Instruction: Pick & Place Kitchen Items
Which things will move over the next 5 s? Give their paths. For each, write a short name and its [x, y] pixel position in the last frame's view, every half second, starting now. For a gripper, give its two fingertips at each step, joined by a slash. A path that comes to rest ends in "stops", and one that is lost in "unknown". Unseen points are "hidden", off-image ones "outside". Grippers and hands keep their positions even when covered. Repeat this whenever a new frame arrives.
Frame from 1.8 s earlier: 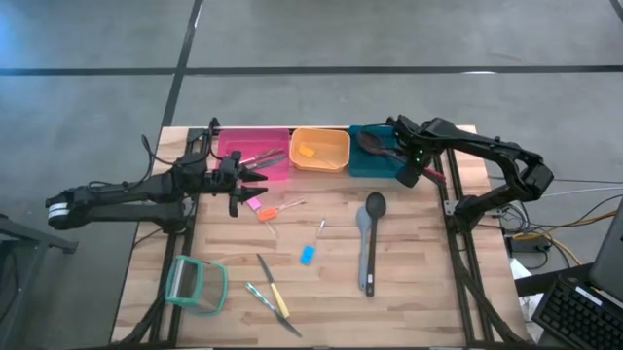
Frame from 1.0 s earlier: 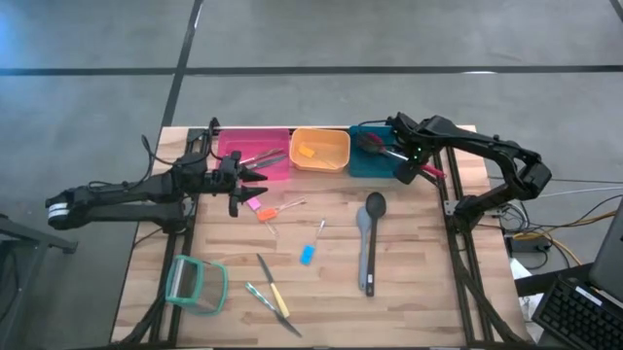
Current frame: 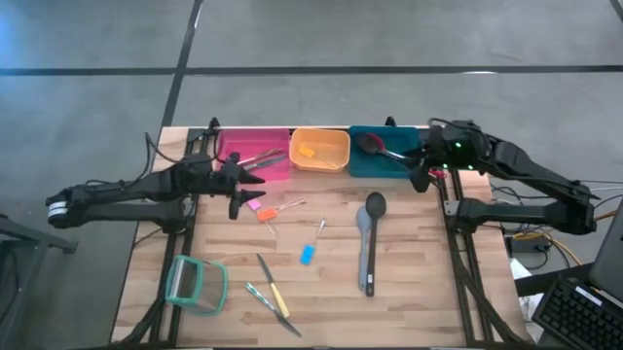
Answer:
robot's left gripper: [265, 182]/[265, 192] [264, 192]/[266, 202] [270, 197]/[272, 207] [265, 200]/[268, 210] [265, 203]/[270, 215] [266, 207]/[270, 219] [267, 210]/[270, 220] [271, 213]/[272, 215] [287, 198]/[288, 199] [312, 160]/[312, 162] [310, 148]/[310, 150]
robot's right gripper: [397, 160]/[400, 155] [389, 166]/[390, 164] stops

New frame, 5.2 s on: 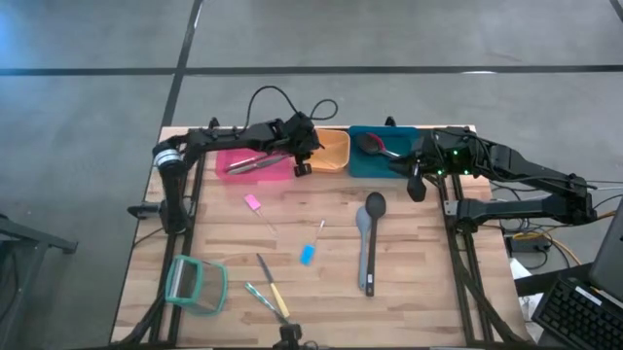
robot's left gripper: [310, 151]/[311, 152] [310, 155]/[310, 156] [307, 154]/[308, 159] [304, 148]/[306, 154] [294, 150]/[297, 157] [299, 193]/[299, 201] [278, 244]/[276, 252] [285, 280]/[282, 287] [285, 291]/[281, 297] [287, 298]/[279, 310] [285, 295]/[277, 306]

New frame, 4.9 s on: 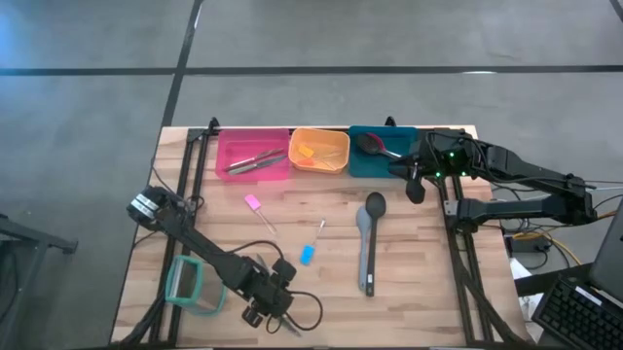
yellow-handled knife: [274, 287] [274, 287] [274, 286] [272, 275] [270, 238] [252, 193] [251, 180] [253, 164] [272, 165] [272, 181] [261, 174]
robot's left gripper: [285, 295]/[277, 306] [285, 296]/[276, 306] [282, 298]/[279, 301] [285, 286]/[282, 289] [284, 245]/[282, 249] [269, 196]/[269, 200] [268, 179]/[269, 183] [266, 158]/[267, 163] [281, 158]/[282, 162] [285, 178]/[285, 182] [271, 173]/[272, 178]
robot's right gripper: [387, 172]/[389, 165] [387, 172]/[389, 164] [387, 171]/[388, 165] [387, 169]/[388, 166] [387, 170]/[388, 166] [387, 171]/[388, 165] [384, 166]/[386, 159] [383, 147]/[385, 143] [379, 149]/[380, 145] [356, 176]/[356, 168] [326, 197]/[324, 185]

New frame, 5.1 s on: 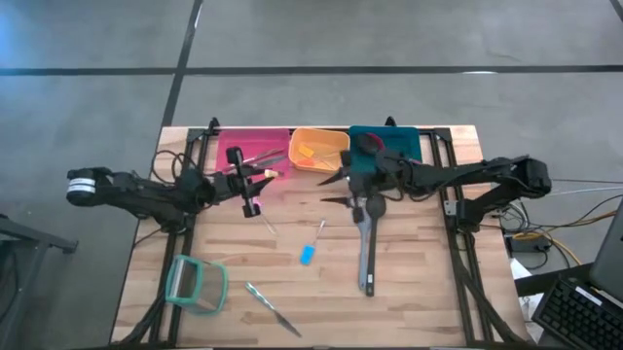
yellow-handled knife: [259, 173] [269, 173] [269, 174] [270, 175] [279, 175] [300, 177] [314, 179] [323, 183] [332, 186] [336, 187] [337, 185]
robot's left gripper: [273, 171]/[274, 176] [283, 170]/[284, 175] [283, 172]/[285, 177] [284, 174]/[285, 179] [284, 173]/[285, 181] [283, 172]/[285, 184] [294, 170]/[296, 183] [318, 173]/[319, 188] [331, 175]/[331, 192] [335, 178]/[335, 195] [335, 183]/[335, 190]
robot's right gripper: [320, 198]/[318, 185] [297, 187]/[296, 172] [285, 185]/[284, 173] [283, 180]/[283, 174] [283, 178]/[283, 175] [290, 179]/[290, 177] [336, 184]/[336, 182] [354, 191]/[354, 189] [352, 190]/[352, 189] stops

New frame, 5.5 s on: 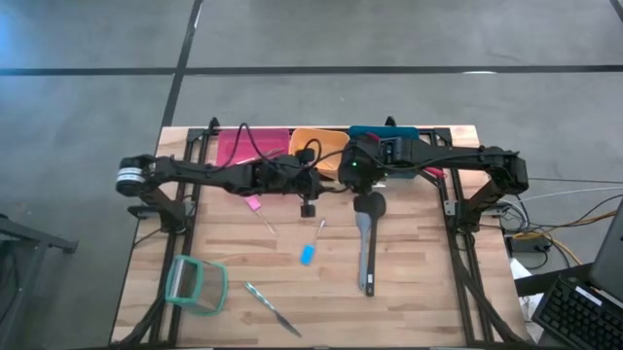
yellow-handled knife: [338, 183] [306, 167] [274, 152] [254, 155] [249, 151] [252, 153] stops
robot's left gripper: [333, 181]/[333, 187] [305, 161]/[306, 167] [258, 154]/[260, 159] [237, 157]/[239, 162] [236, 150]/[238, 154] [238, 153]/[240, 156] [235, 161]/[237, 164] [234, 166]/[237, 169] [231, 163]/[238, 172] [230, 152]/[238, 160] [244, 160]/[249, 169]

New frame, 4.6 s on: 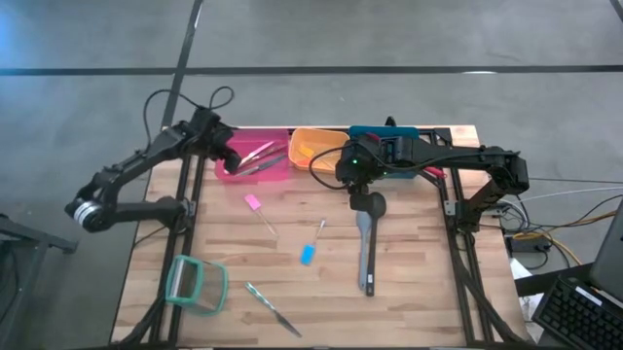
blue silicone brush: [311, 245] [311, 245] [311, 245] [311, 245] [311, 245] [311, 245] [310, 247] hidden hidden [323, 170] [319, 151]
robot's left gripper: [232, 152]/[240, 159] [247, 165]/[251, 174] [260, 181]/[263, 193] [267, 170]/[274, 182] [269, 174]/[275, 187] stops
robot's right gripper: [342, 189]/[342, 178] [342, 190]/[342, 177] [337, 198]/[336, 187] [323, 228]/[318, 218] [319, 251]/[310, 238] [312, 257]/[305, 244] [311, 258]/[305, 247] [315, 253]/[313, 250] [325, 219]/[323, 215] [325, 167]/[324, 162] [310, 153]/[310, 149]

